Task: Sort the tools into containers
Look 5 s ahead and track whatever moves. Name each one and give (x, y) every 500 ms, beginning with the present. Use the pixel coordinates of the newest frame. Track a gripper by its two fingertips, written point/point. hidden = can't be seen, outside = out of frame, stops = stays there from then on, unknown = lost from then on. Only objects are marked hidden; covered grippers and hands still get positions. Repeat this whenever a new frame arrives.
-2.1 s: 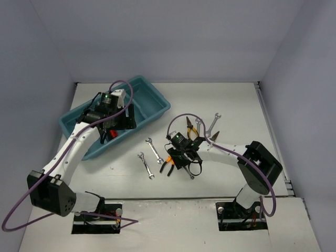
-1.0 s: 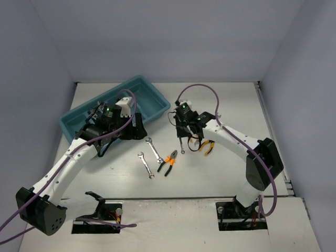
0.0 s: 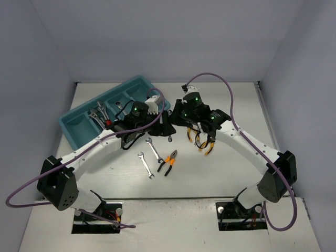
silver ring-end wrench: (170, 125) (169, 125) (166, 126) (130, 117) (127, 115) stops
small open-end wrench: (146, 165) (146, 165) (146, 165) (146, 165) (146, 165) (146, 165) (146, 165) (146, 165) (147, 166) (145, 158) (122, 138)
robot's left gripper: (165, 130)/(175, 130) (171, 128)/(173, 128) (168, 128)/(169, 128) (133, 108)/(134, 107) (123, 115)/(134, 109) (122, 119)/(136, 114) (136, 153)/(148, 151) (139, 164)/(148, 162) (145, 163)/(147, 162) (142, 158)/(144, 158) (121, 136)/(123, 135)
robot's right gripper: (169, 119)/(171, 119) (168, 120)/(170, 120) (174, 112)/(188, 115) (196, 117)/(212, 119) (198, 124)/(214, 125) (196, 129)/(212, 129) (195, 131)/(210, 131) (195, 134)/(210, 134) stops

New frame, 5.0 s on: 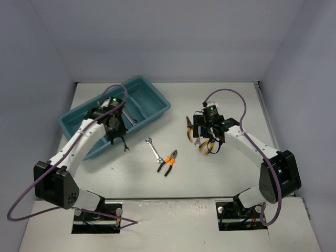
small open-end wrench: (122, 138) (87, 135) (90, 140) hidden hidden hidden hidden hidden (90, 140) stops
medium open-end wrench: (154, 151) (154, 151) (154, 151) (154, 151) (154, 151) (154, 151) (154, 151) (152, 153) (139, 145) (91, 129) (89, 137)
robot's left gripper: (121, 136)/(123, 135) (85, 133)/(87, 132) (77, 138)/(90, 132) (123, 133)/(137, 129) (148, 142)/(160, 139) (152, 148)/(161, 146) (152, 151)/(158, 150) (152, 152)/(154, 151) (140, 145)/(143, 145) (88, 129)/(91, 128) (79, 136)/(88, 133)
robot's right gripper: (195, 134)/(211, 134) (195, 133)/(211, 133) (196, 134)/(211, 133) (196, 133)/(211, 133) (196, 134)/(212, 133) (197, 134)/(212, 134) (197, 134)/(212, 134) (197, 136)/(212, 135) (198, 135)/(214, 135) (199, 130)/(214, 130) (207, 127)/(221, 129)

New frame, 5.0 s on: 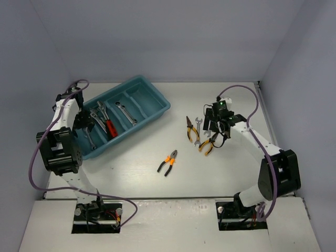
large open-end wrench: (213, 125) (213, 125) (212, 124) (210, 131) (205, 143) (203, 148) (203, 148) (203, 148) (203, 149) (204, 151) (184, 143)
yellow needle-nose pliers: (210, 143) (210, 143) (210, 143) (212, 146) (214, 149) stops
robot's left gripper: (78, 136)/(89, 132) (79, 125)/(96, 119) (88, 132)/(105, 126) (90, 131)/(108, 126) (94, 131)/(111, 126) (97, 132)/(114, 127) (99, 131)/(115, 126) (99, 131)/(116, 126) (106, 129)/(123, 125) (134, 131)/(148, 127) (156, 131)/(167, 127)
robot's right gripper: (207, 127)/(222, 129) (209, 122)/(217, 124) (209, 119)/(215, 121) (210, 126)/(212, 126) (202, 142)/(204, 142) (198, 144)/(204, 144) (200, 147)/(205, 147) (200, 148)/(205, 148) (202, 148)/(205, 148) (204, 150)/(206, 150) (183, 140)/(186, 140)

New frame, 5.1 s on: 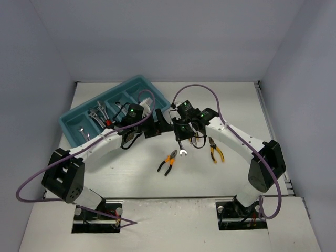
large open-end wrench: (178, 141) (172, 142) (155, 136) (124, 133) (89, 135) (84, 135) stops
long open-end wrench: (195, 132) (195, 132) (195, 132) (195, 132) (195, 132) (194, 132) (193, 132) (192, 132) (189, 132) stops
yellow needle-nose pliers: (192, 130) (192, 130) (192, 130) (192, 130) (192, 130) (190, 130) (188, 130) (186, 130) (184, 130) stops
robot's left gripper: (160, 133)/(172, 128) (165, 130)/(171, 128) (163, 127)/(164, 127) (89, 109)/(90, 108) (77, 128)/(80, 125) (72, 125)/(82, 117) (99, 122)/(111, 118) (109, 129)/(122, 126) (112, 130)/(124, 127) stops
robot's right gripper: (178, 140)/(180, 139) (170, 140)/(172, 140) (164, 139)/(170, 137) (184, 126)/(193, 125) (194, 129)/(202, 128) (198, 131)/(203, 131) (198, 130)/(203, 130) (193, 130)/(199, 130) (190, 130)/(196, 130) (190, 129)/(196, 129) (183, 129)/(190, 129)

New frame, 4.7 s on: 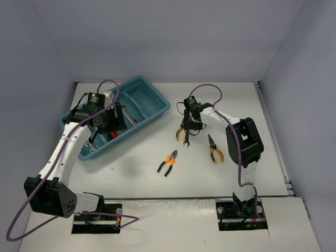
long open-end wrench: (188, 132) (188, 132) (188, 132) (189, 132) (190, 136) (193, 152) (192, 157) (192, 158) (193, 157) (187, 151) (180, 147)
robot's left gripper: (113, 131)/(126, 128) (114, 131)/(127, 128) (114, 131)/(127, 129) (115, 131)/(128, 129) (115, 131)/(128, 129) (118, 132)/(131, 130) (122, 132)/(134, 131) (124, 133)/(137, 131) (140, 132)/(152, 130) (157, 129)/(167, 126) (168, 133)/(177, 130)
robot's right gripper: (188, 130)/(194, 130) (184, 130)/(190, 130) (185, 127)/(191, 128) (187, 127)/(192, 127) (189, 130)/(191, 130) (191, 149)/(194, 149) (189, 153)/(193, 152) (189, 152)/(192, 152) (191, 152)/(193, 152) (185, 148)/(188, 147) (178, 143)/(180, 142)

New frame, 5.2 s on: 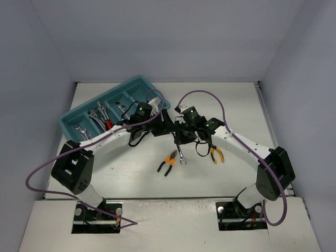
long open-end wrench: (178, 146) (173, 145) (151, 140) (98, 129) (91, 136) (88, 139) stops
robot's left gripper: (170, 132)/(178, 129) (174, 131)/(175, 130) (145, 119)/(146, 118) (81, 117)/(82, 116) (74, 126)/(78, 123) (85, 116)/(96, 112) (153, 147)/(165, 153) (160, 157)/(171, 164) (162, 160)/(172, 166) (165, 158)/(175, 163) (169, 154)/(176, 157)
robot's right gripper: (175, 142)/(178, 141) (173, 141)/(176, 140) (166, 133)/(177, 130) (172, 132)/(184, 129) (180, 138)/(192, 136) (187, 134)/(199, 134) (199, 131)/(211, 133) (206, 131)/(219, 134) (207, 134)/(219, 137) stops

